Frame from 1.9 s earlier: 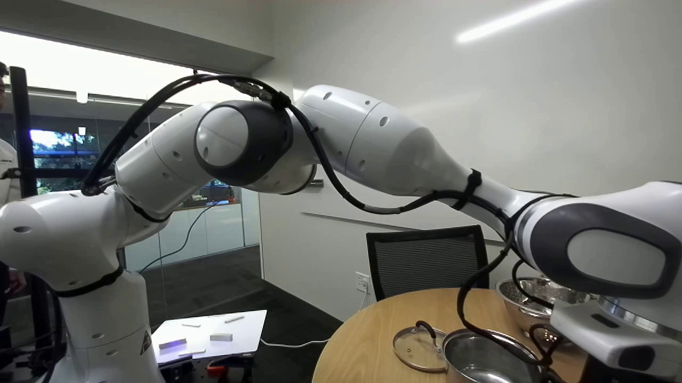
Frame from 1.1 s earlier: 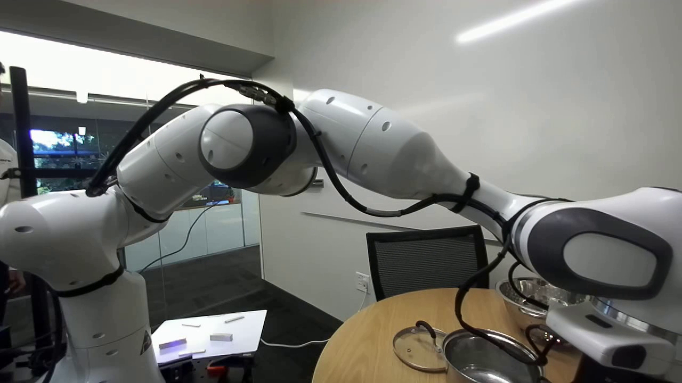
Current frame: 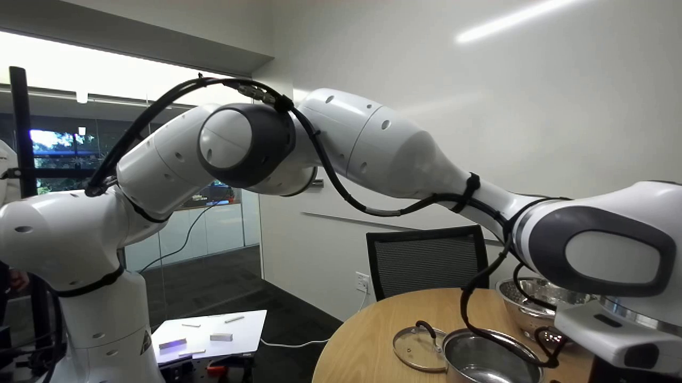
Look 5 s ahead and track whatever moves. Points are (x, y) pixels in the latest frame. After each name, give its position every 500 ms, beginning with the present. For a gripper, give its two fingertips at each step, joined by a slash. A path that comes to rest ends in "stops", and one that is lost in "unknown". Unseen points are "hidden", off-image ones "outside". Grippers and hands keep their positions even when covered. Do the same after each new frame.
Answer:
orange baking soda box: hidden hidden hidden (647, 375) (610, 366) (572, 355) (521, 322) (513, 325) (538, 314) (561, 301) (566, 305)
gripper: outside outside outside outside outside (553, 346)/(594, 350) (504, 302)/(531, 301) (496, 307)/(519, 305) (514, 297)/(533, 292) (532, 281)/(547, 273) (539, 289)/(553, 281)

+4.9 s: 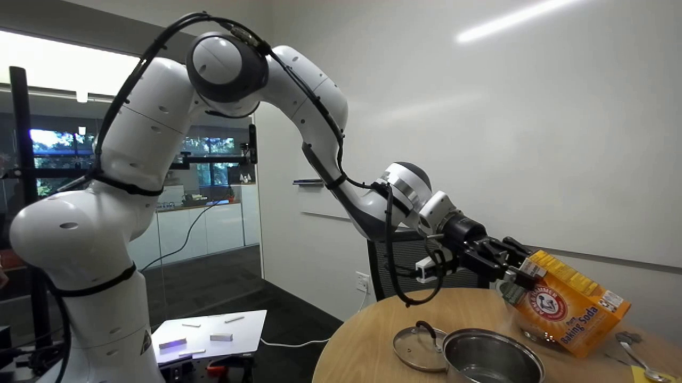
orange baking soda box: (565, 304) (570, 307) (551, 316) (519, 328) (487, 341) (505, 322) (516, 314) (559, 293) (599, 245) (616, 200) (623, 190)
gripper: (535, 287)/(550, 280) (545, 289)/(557, 281) (532, 313)/(547, 304) (492, 328)/(512, 321) (472, 327)/(493, 321) (492, 303)/(515, 297) (492, 297)/(516, 292) (532, 279)/(558, 272) (559, 226)/(584, 222) (582, 179)/(599, 180) (593, 168)/(607, 171)

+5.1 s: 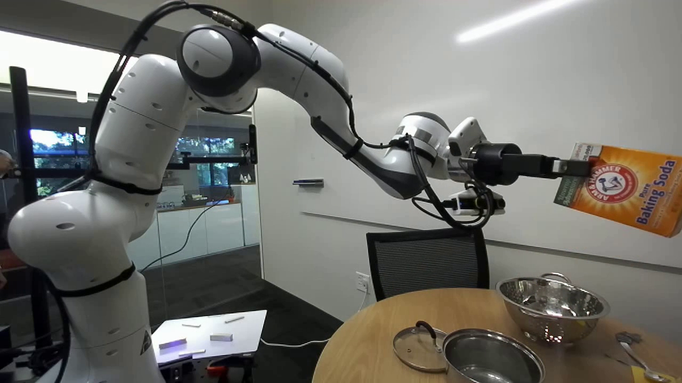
orange baking soda box: (623, 189) (576, 284) (483, 350) (535, 360) (587, 370) hidden hidden hidden hidden hidden hidden
steel pot: (492, 364) (492, 364) (491, 365) (512, 371) (533, 377) (541, 380) stops
gripper: (593, 171)/(607, 174) (552, 259)/(570, 259) (471, 332)/(493, 332) (465, 357)/(494, 360) outside outside outside outside outside outside outside

